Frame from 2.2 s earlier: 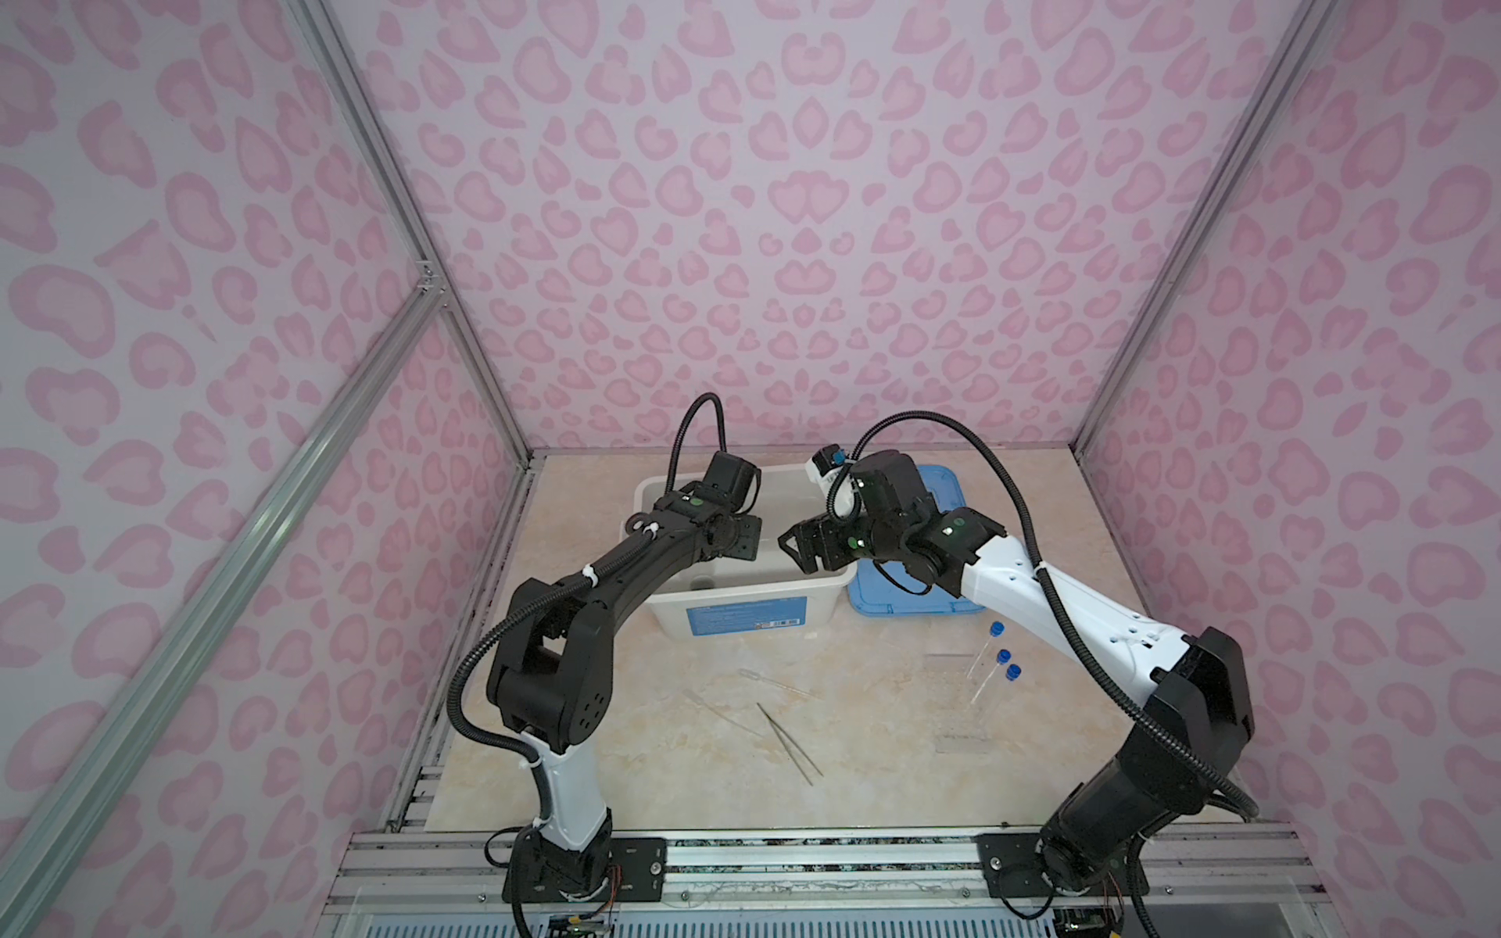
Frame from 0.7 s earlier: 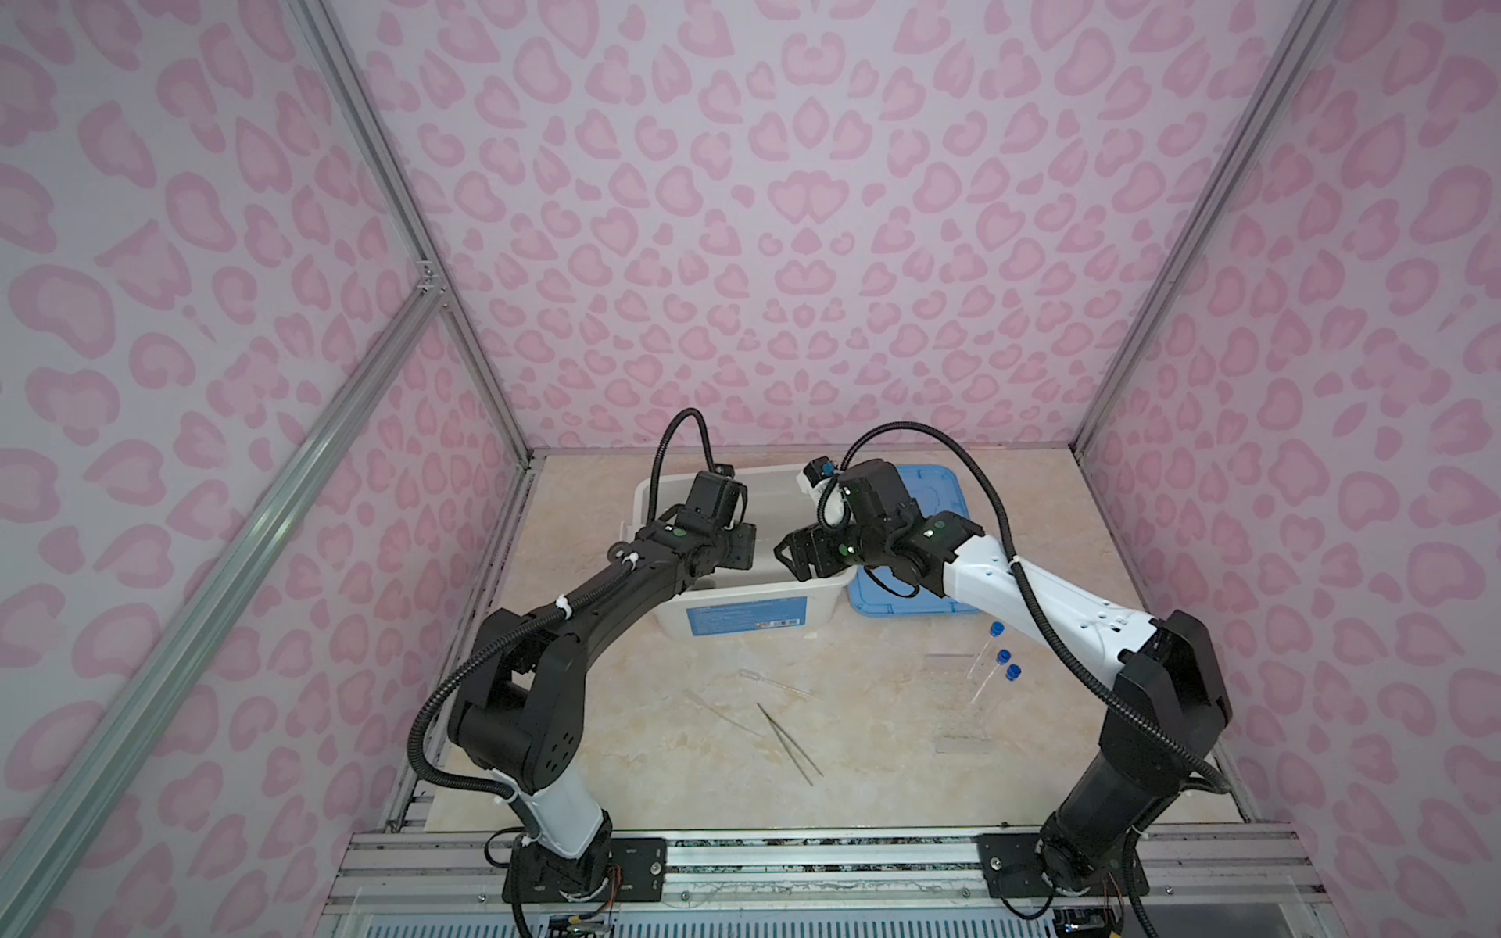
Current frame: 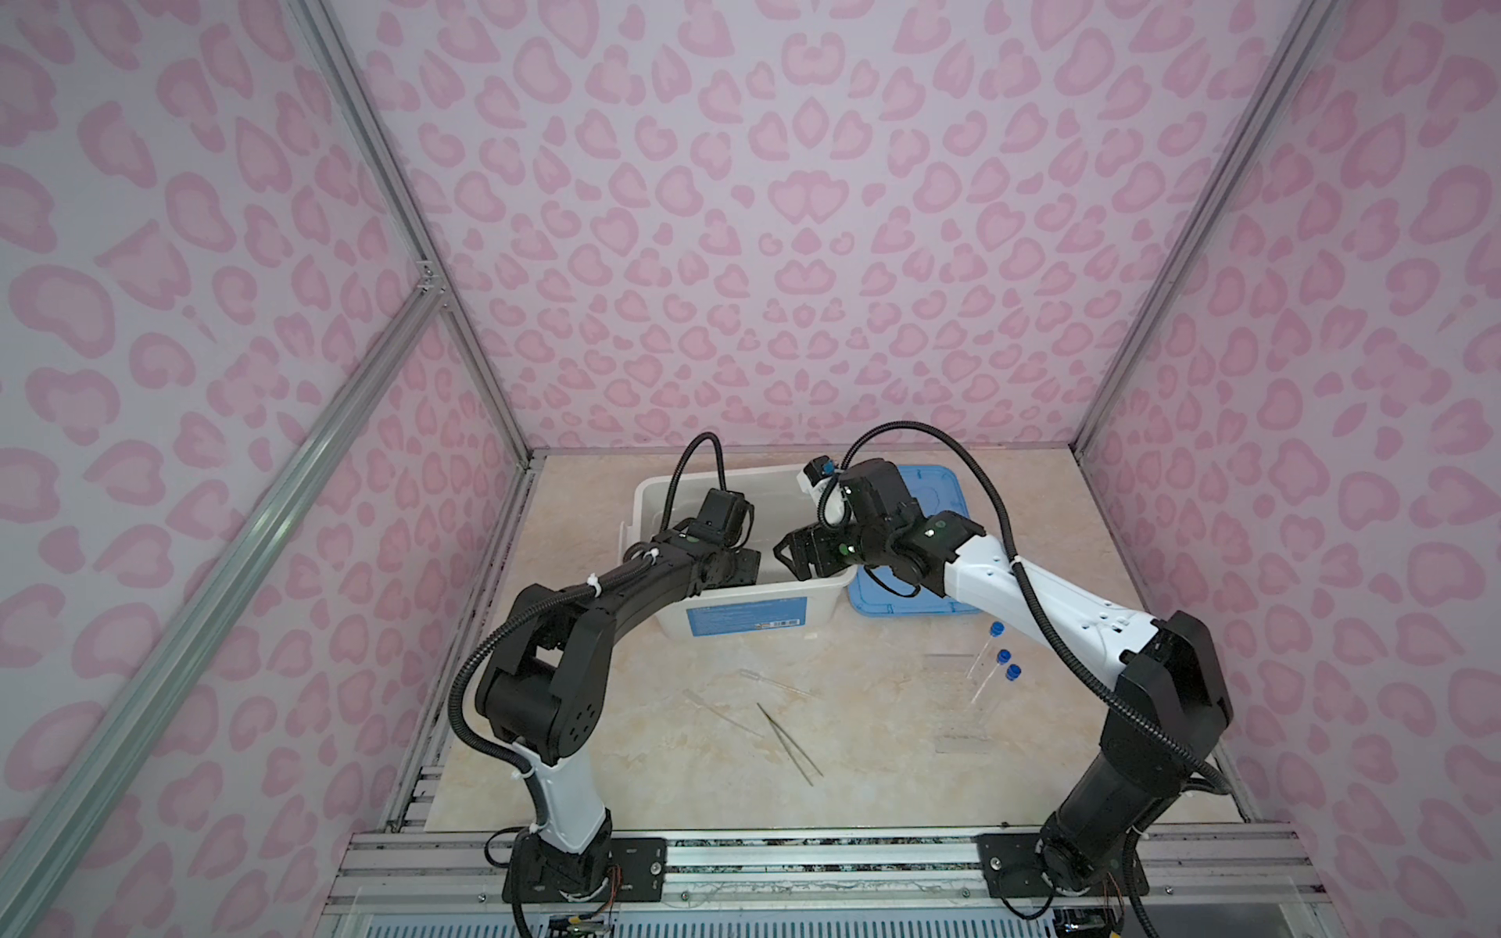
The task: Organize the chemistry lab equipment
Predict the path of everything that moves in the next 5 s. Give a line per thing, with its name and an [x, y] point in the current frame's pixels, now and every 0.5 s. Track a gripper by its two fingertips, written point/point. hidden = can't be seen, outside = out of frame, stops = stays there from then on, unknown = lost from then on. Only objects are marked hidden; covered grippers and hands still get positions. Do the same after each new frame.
robot's left gripper: [717, 564]/[752, 571] [724, 573]/[758, 580] [726, 583]/[760, 590] [724, 580]/[762, 588] [719, 572]/[767, 582] [719, 547]/[771, 556] [712, 524]/[767, 532] [693, 498]/[755, 501] [704, 611]/[753, 612] [739, 703]/[789, 691] [768, 735]/[799, 713]
robot's right gripper: [775, 552]/[820, 533] [776, 552]/[820, 533] [776, 553]/[820, 534] [777, 553]/[821, 534] [779, 554]/[823, 535] [780, 547]/[825, 528] [789, 531]/[836, 510] [826, 533]/[876, 509] [877, 618]/[929, 592] [878, 658]/[929, 635] [883, 660]/[934, 639]

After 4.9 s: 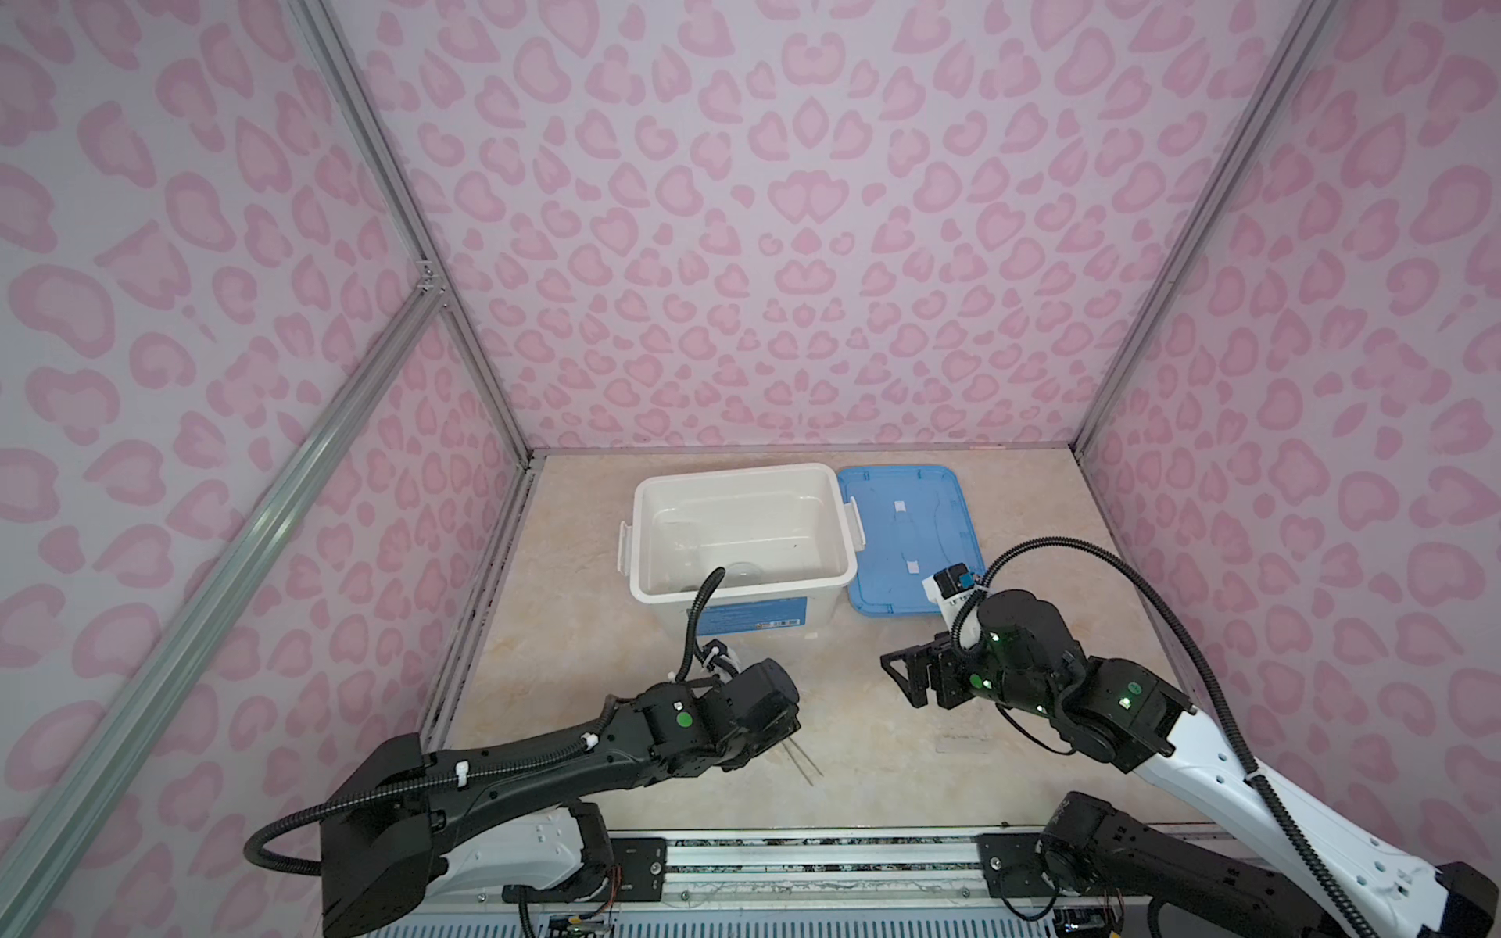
metal tweezers: [788, 741] [788, 741] [788, 741] [790, 741] [790, 741] hidden [748, 537] [758, 540] [760, 554] hidden hidden
robot's left gripper: [758, 731]/[792, 709] [777, 744]/[802, 727] [782, 749]/[799, 737] [798, 745]/[800, 744] [792, 737]/[793, 735] [746, 647]/[748, 646] [744, 531]/[746, 530] [766, 532]/[768, 532] [758, 556]/[759, 556] [758, 569]/[760, 569] [759, 578]/[761, 578]
robot's right gripper: [883, 661]/[934, 641] [883, 657]/[934, 637] [884, 654]/[936, 635] [887, 652]/[940, 632] [888, 650]/[940, 630] [874, 614]/[925, 596] [848, 542]/[896, 531] [817, 525]/[862, 513] [810, 528]/[853, 512] [801, 528]/[843, 509] [788, 537]/[829, 514]

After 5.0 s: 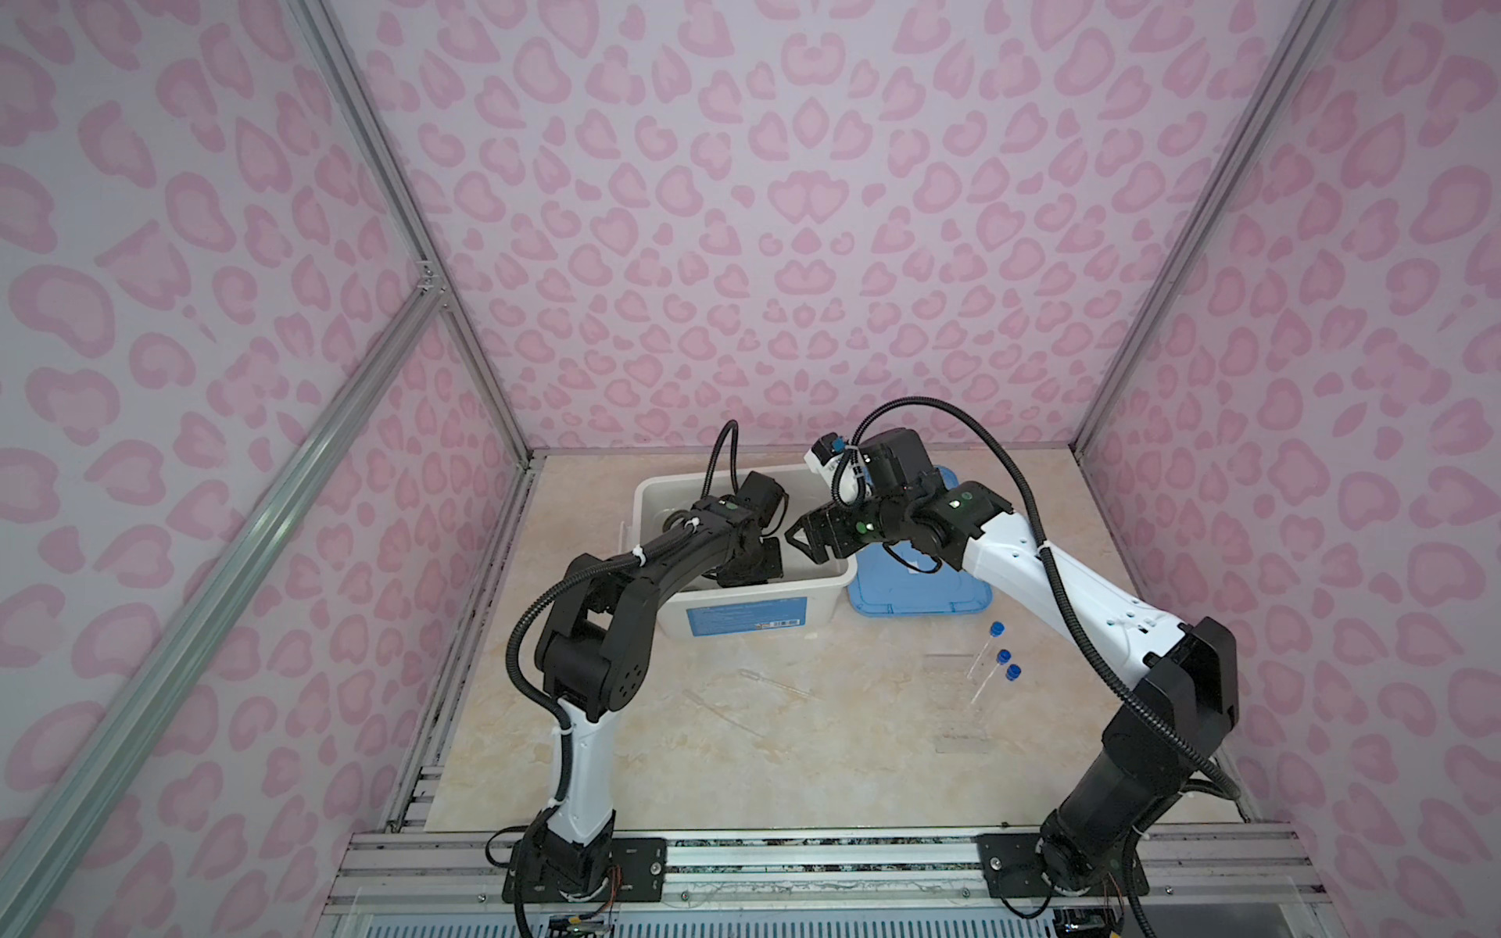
robot's left gripper: [759, 578]/[761, 578] [761, 587]/[763, 587] [758, 588]/[766, 587] [748, 567]/[775, 563] [726, 530]/[784, 519] [683, 576]/[744, 564] [662, 697]/[696, 671] [668, 713]/[692, 687] [676, 703]/[693, 684] stops
robot's right gripper: [788, 537]/[829, 514] [784, 543]/[825, 520] [784, 545]/[825, 522] [787, 539]/[829, 515] [806, 520]/[853, 494] [823, 571]/[874, 536] [808, 656]/[859, 613] [794, 669]/[845, 626] stops

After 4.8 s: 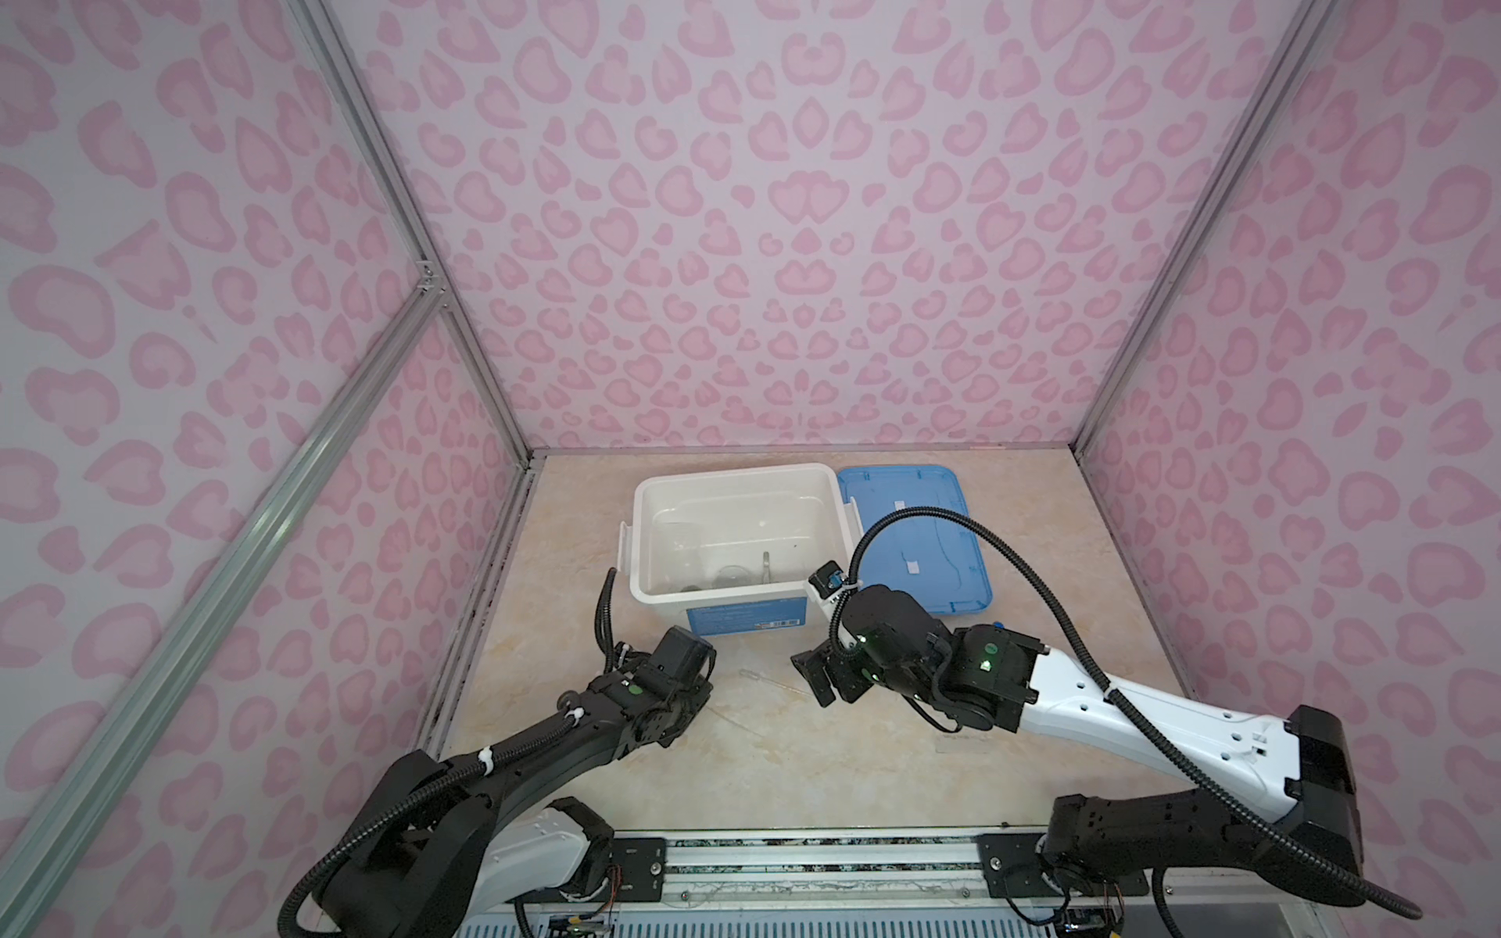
thin glass rod: [718, 713] [715, 715] [685, 715] [650, 682] [733, 576] [789, 522] [803, 528] [803, 545] [800, 558] hidden hidden
robot's left gripper: [685, 705]/[696, 691] [689, 699]/[690, 697] [665, 687]/[665, 686] [634, 626]/[636, 625] [714, 514]/[715, 513] [802, 477]/[804, 477] [811, 503]/[812, 503] [811, 530]/[812, 529] [809, 541]/[810, 541] [808, 551]/[809, 551] [803, 557]/[809, 556]
robot's right gripper: [795, 660]/[847, 618] [796, 658]/[849, 617] [804, 646]/[857, 607] [836, 607]/[890, 579] [871, 544]/[924, 531] [875, 503]/[925, 498] [859, 503]/[907, 495] [847, 514]/[894, 504] stops

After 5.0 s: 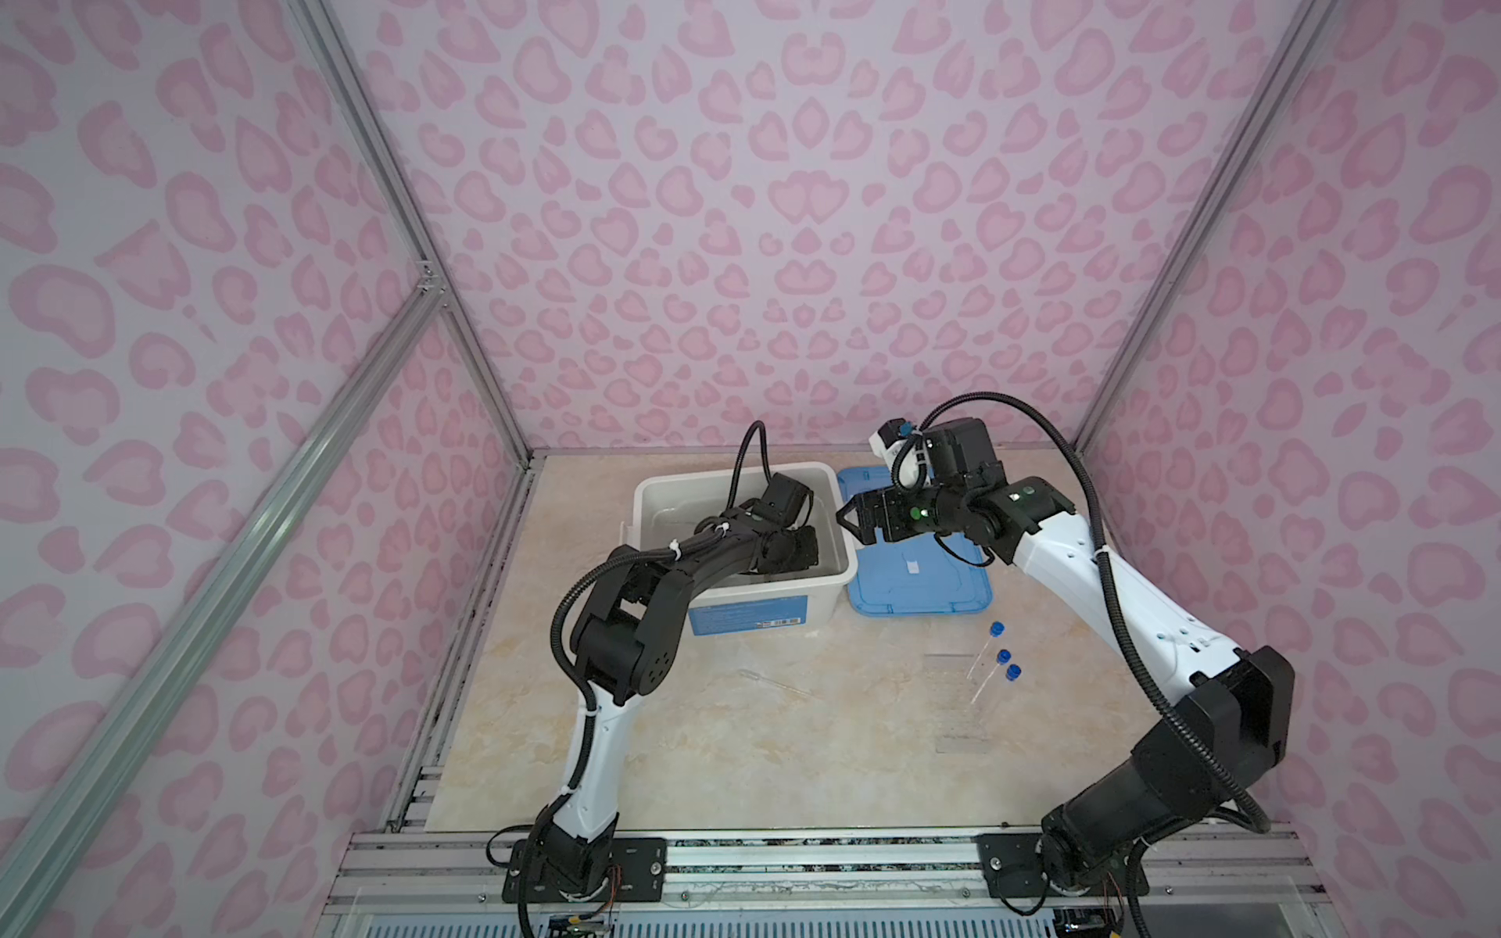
clear plastic pipette: [748, 675] [748, 675] [748, 675] [748, 675] [748, 675] hidden hidden hidden hidden hidden [778, 638]
robot's left gripper: [803, 557]/[809, 556] [773, 558]/[820, 552] [747, 512]/[804, 502] [722, 624]/[761, 601] [720, 690]/[738, 666] [742, 682]/[755, 665] [745, 683]/[755, 670] [751, 682]/[758, 673] [755, 680]/[756, 679] [744, 680]/[745, 679] [760, 561]/[762, 560]
robot's right gripper: [838, 517]/[885, 504] [845, 508]/[893, 494] [862, 506]/[913, 490] [866, 589]/[918, 559] [868, 630]/[921, 602] [871, 629]/[924, 602] [871, 627]/[924, 599] [873, 626]/[926, 598] [874, 625]/[927, 597] [882, 608]/[935, 584] [886, 545]/[934, 531]

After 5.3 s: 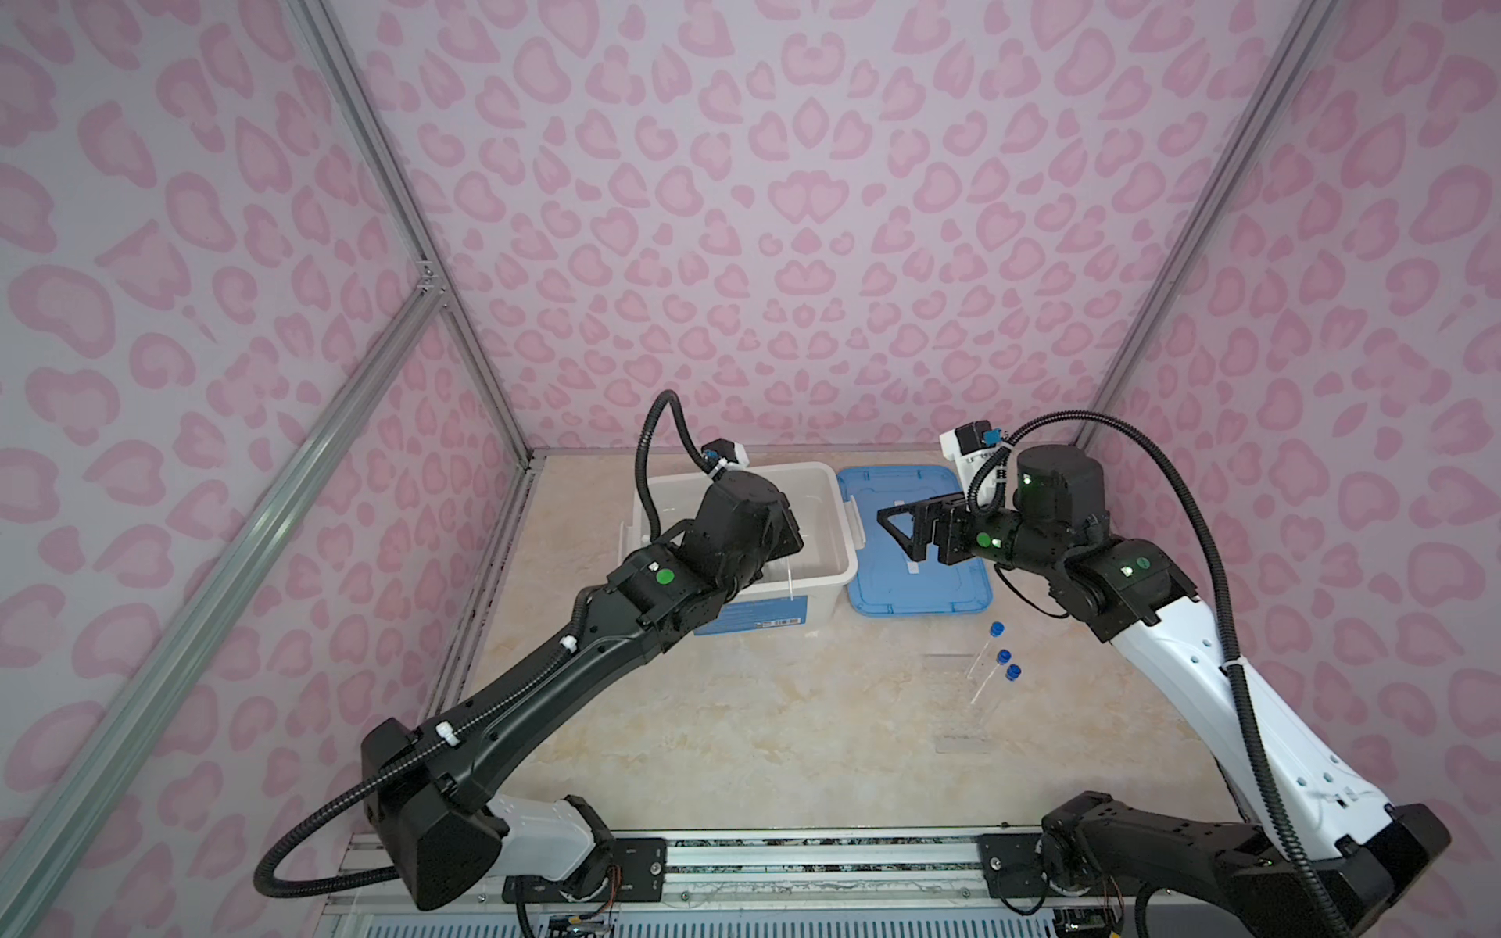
robot's left gripper: [780, 508]/[782, 507] [817, 489]/[819, 489] [817, 519]/[818, 519] [818, 543]/[819, 542] [819, 553]/[820, 552] [803, 560]/[825, 551] [783, 544]/[831, 525] [754, 511]/[809, 490] [737, 536]/[791, 525] [749, 588]/[797, 582] [751, 596]/[798, 591]
robot's right gripper: [880, 514]/[928, 504] [863, 495]/[909, 487] [856, 504]/[902, 494] [855, 517]/[900, 505] [857, 523]/[903, 511] [860, 521]/[906, 508] [864, 521]/[910, 508] [886, 509]/[938, 498] [963, 517]/[1014, 522] [982, 556]/[1013, 561] [976, 552]/[995, 555]

